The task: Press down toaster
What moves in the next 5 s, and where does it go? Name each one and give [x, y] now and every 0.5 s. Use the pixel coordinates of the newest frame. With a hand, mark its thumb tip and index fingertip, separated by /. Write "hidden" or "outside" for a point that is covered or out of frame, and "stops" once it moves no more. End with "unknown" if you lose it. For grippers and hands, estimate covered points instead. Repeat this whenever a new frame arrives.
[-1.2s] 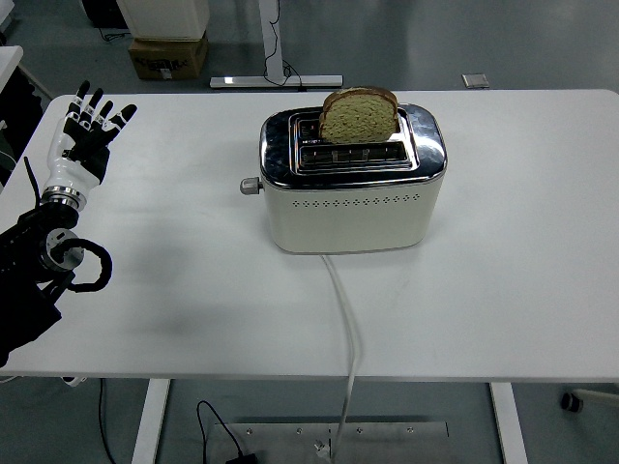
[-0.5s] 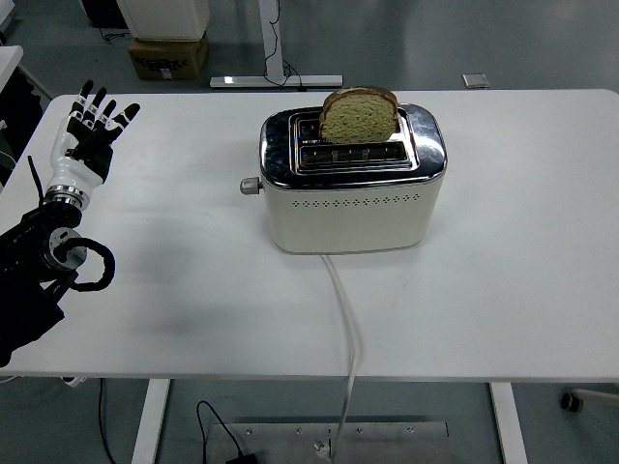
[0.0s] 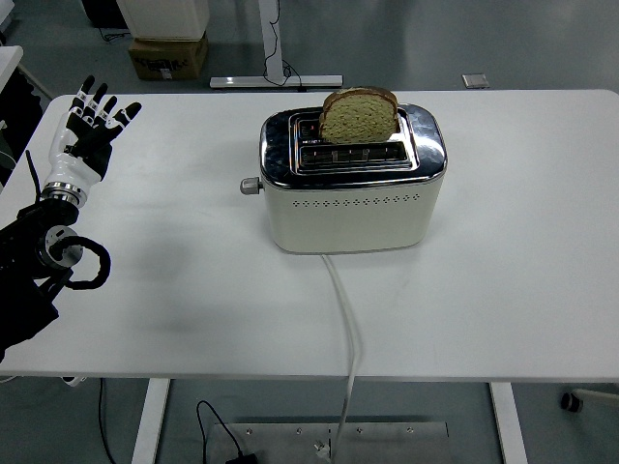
black and white robot hand: [139, 104]/[92, 77] [163, 130]/[121, 83] [179, 163]/[155, 95] [182, 208]/[186, 124] [178, 244]/[200, 157] [179, 260]/[213, 174] [187, 263]/[226, 177] [192, 259]/[227, 175] [198, 260]/[233, 176] [206, 263]/[241, 180] [212, 270]/[249, 187]

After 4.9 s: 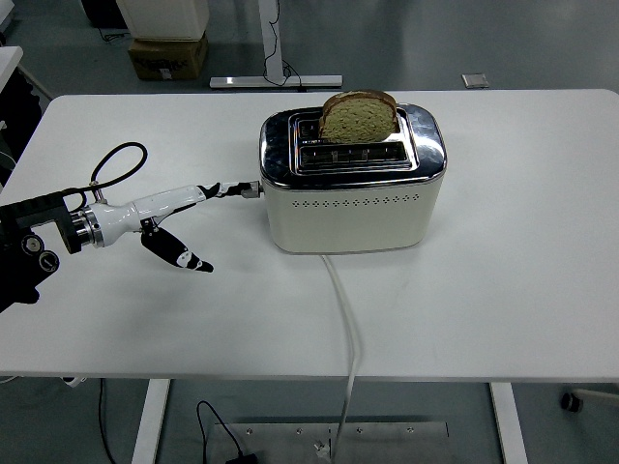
slice of bread: [359, 125] [358, 134] [358, 139] [358, 142] [358, 133] [358, 121] stops
silver toaster lever: [251, 189] [252, 196] [253, 202] [255, 206] [253, 198] [251, 185] stops
black and white robot hand: [212, 269]/[250, 186] [212, 275]/[249, 193] [215, 277]/[251, 197] [214, 281]/[249, 201] [210, 279]/[239, 199] [195, 243]/[204, 165] [162, 177]/[139, 104] [136, 144]/[98, 84] [115, 125]/[68, 77] [112, 114]/[62, 76] [126, 117]/[78, 91]

